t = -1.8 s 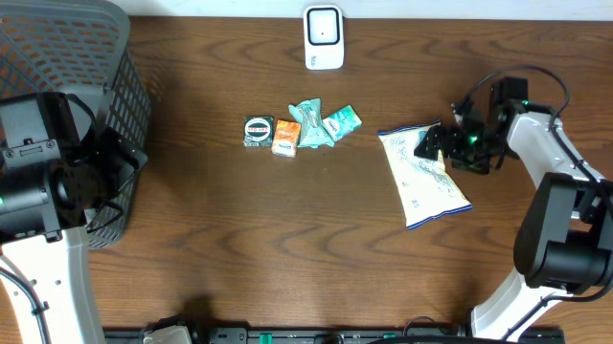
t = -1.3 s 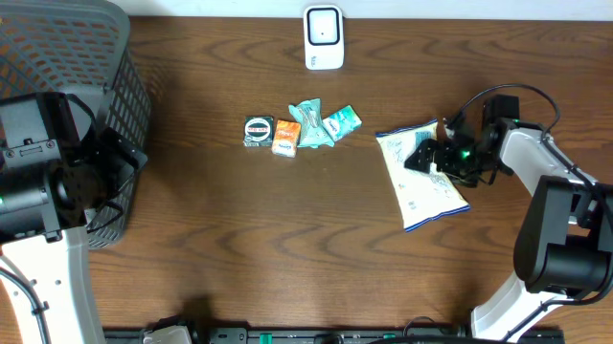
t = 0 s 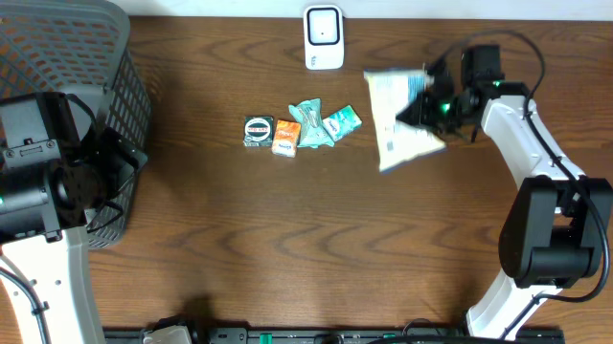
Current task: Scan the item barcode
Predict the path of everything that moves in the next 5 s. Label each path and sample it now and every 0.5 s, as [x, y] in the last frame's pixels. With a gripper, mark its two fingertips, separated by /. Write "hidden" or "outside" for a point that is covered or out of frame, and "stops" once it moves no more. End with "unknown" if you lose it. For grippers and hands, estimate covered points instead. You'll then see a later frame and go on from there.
yellow and white snack bag: [402, 118] [405, 79] [414, 78] [412, 79] [410, 79] [417, 95] [426, 115] [435, 135] [409, 147] [388, 153] [388, 153]
robot's right gripper: [398, 111]/[398, 111] [404, 80]/[404, 80] [417, 90]/[417, 90] [424, 128]/[424, 128] [405, 80]/[405, 80] [380, 89]/[380, 89] [387, 102]/[387, 102] [445, 124]/[446, 124] [373, 155]/[389, 148] [355, 129]/[384, 120] [388, 115]/[429, 114]

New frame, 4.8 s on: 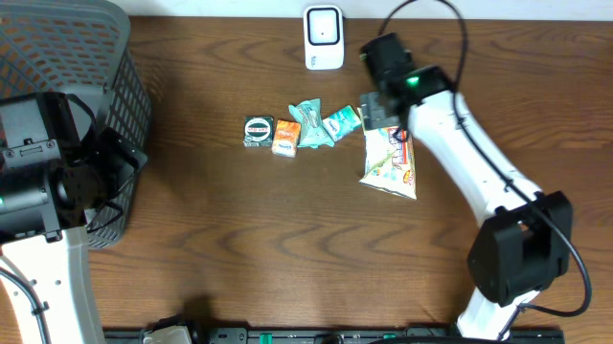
yellow and white snack bag: [388, 153] [388, 153] [389, 149] [396, 81] hidden hidden hidden [536, 82] stops
robot's right gripper: [376, 112]/[421, 106] [380, 137]/[418, 137] [395, 154]/[395, 154] [392, 38]/[393, 38] [334, 3]/[335, 3] [389, 14]/[390, 14] [507, 70]/[554, 66] [373, 76]/[419, 66] [324, 113]/[366, 97] [313, 123]/[356, 115] [310, 110]/[340, 110]

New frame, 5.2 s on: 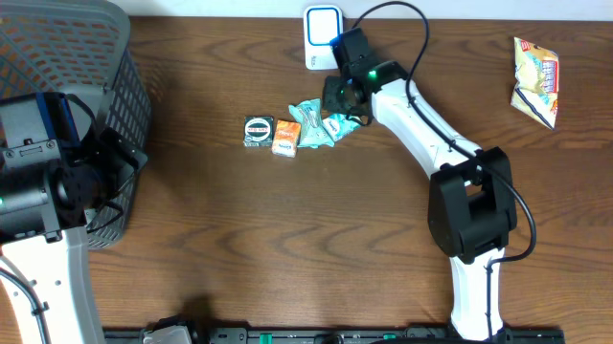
small teal tissue pack: [341, 123] [339, 127] [360, 142] [360, 142] [360, 144] [359, 148] stops
robot's right gripper: [332, 99]/[342, 100] [334, 114]/[338, 115] [358, 106]/[378, 111] [345, 113]/[388, 117] [359, 114]/[389, 118] [373, 133]/[373, 133] [368, 148]/[377, 148] [376, 136]/[398, 137] [368, 146]/[407, 154] [364, 144]/[403, 152] [366, 143]/[397, 149]

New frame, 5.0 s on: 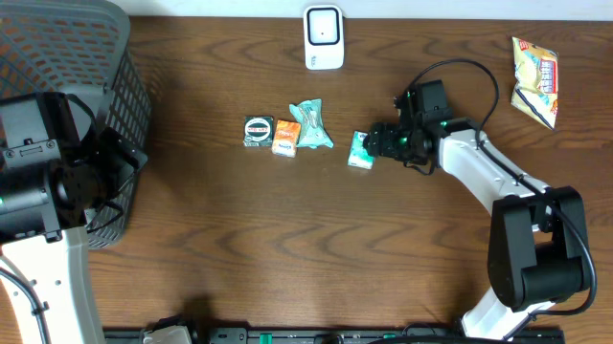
small teal tissue pack: [361, 150] [361, 150] [361, 151] [362, 152] [362, 153] [360, 154] [354, 150] [340, 134] [338, 124] stops
robot's right gripper: [366, 143]/[397, 149] [354, 144]/[380, 149] [355, 146]/[371, 150] [355, 147]/[375, 154] [364, 151]/[380, 157] [362, 155]/[368, 157] [352, 149]/[352, 149] [341, 136]/[341, 136] [340, 127]/[340, 127] stops

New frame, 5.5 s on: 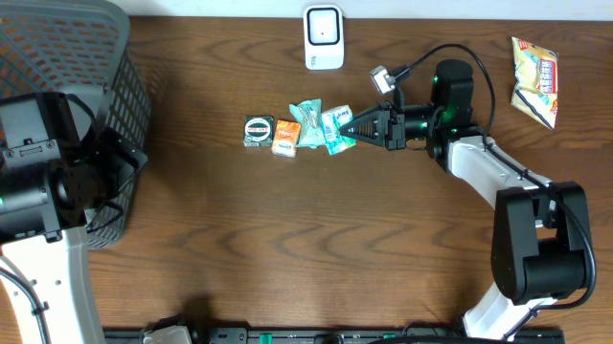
small teal tissue pack: [338, 129] [332, 128] [325, 133] [347, 76] hidden hidden hidden [497, 75] stops
robot's right gripper: [341, 131]/[341, 131] [334, 129]/[334, 129] [328, 135]/[328, 135] [359, 72]/[359, 72] outside [324, 14]/[324, 14] [402, 18]/[402, 18] [489, 57]/[517, 52] [390, 76]/[417, 77] [297, 131]/[329, 120] [284, 125]/[322, 118]

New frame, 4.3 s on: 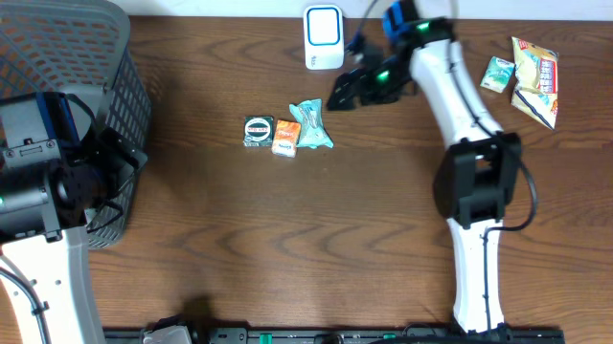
mint green wipes pouch: [311, 124] [311, 124] [311, 124] [311, 124] [311, 124] [323, 130] [326, 130] [333, 137] [362, 150] [388, 150] [388, 150]
robot's right gripper: [326, 106]/[357, 102] [283, 128]/[321, 118] [290, 124]/[318, 120] [308, 114]/[328, 111] [298, 122]/[314, 118] [319, 126]/[320, 125] [346, 127]/[346, 127] [330, 144]/[330, 144] [367, 145]/[375, 149] [392, 135]/[404, 138] [369, 144]/[399, 140]

